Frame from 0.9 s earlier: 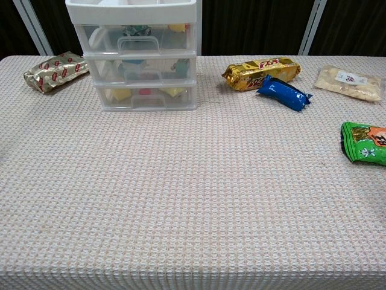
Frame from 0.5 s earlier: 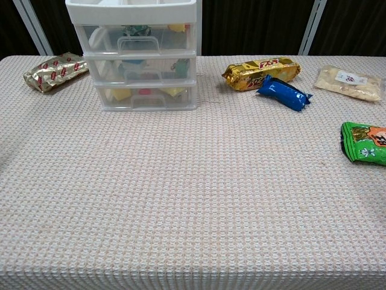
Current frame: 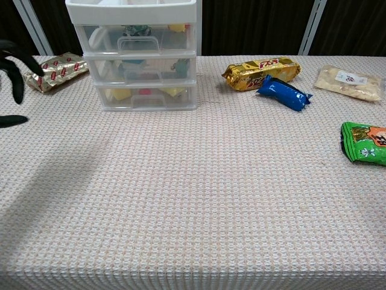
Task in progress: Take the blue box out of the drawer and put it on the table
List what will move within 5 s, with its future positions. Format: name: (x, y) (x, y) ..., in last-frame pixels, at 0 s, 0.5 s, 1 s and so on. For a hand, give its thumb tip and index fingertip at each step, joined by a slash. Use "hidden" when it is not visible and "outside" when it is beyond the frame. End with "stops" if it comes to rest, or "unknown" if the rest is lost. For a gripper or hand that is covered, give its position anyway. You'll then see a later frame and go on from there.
blue and white box: (133, 62) (133, 62) (133, 62) (133, 62) (133, 62) (134, 62) (133, 66) (131, 68) (131, 68) (131, 70) (127, 78)
clear plastic drawer with trinkets: (142, 65) (142, 65) (142, 65) (142, 65) (142, 65) (143, 66) (142, 71) (141, 74) (141, 74) (141, 75) (138, 83)
five-fingered robot hand: (27, 120)/(42, 74) (133, 111)/(142, 91) (151, 95)/(153, 81) (153, 89)/(153, 76) (153, 88)/(159, 77) (152, 88)/(160, 77) (149, 95)/(158, 84) (140, 106)/(151, 90) (128, 100)/(144, 76) (126, 85)/(144, 62) (129, 96)/(146, 90)

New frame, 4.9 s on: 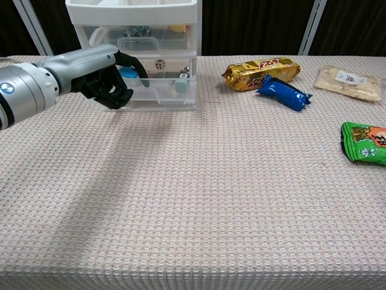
blue and white box: (128, 75) (122, 91) (123, 91) (124, 91) (124, 91) (124, 90) (128, 80) (153, 92) (183, 152) (182, 178) (182, 178)
clear plastic drawer with trinkets: (139, 80) (134, 94) stops
five-fingered robot hand: (131, 92)/(147, 85) (119, 113)/(139, 107) (114, 89)/(136, 70) (114, 79)/(138, 52) (118, 90)/(144, 65) (116, 95)/(138, 80) (120, 87)/(138, 74) (143, 100)/(164, 85) (170, 153)/(207, 134) (169, 173)/(224, 145) outside

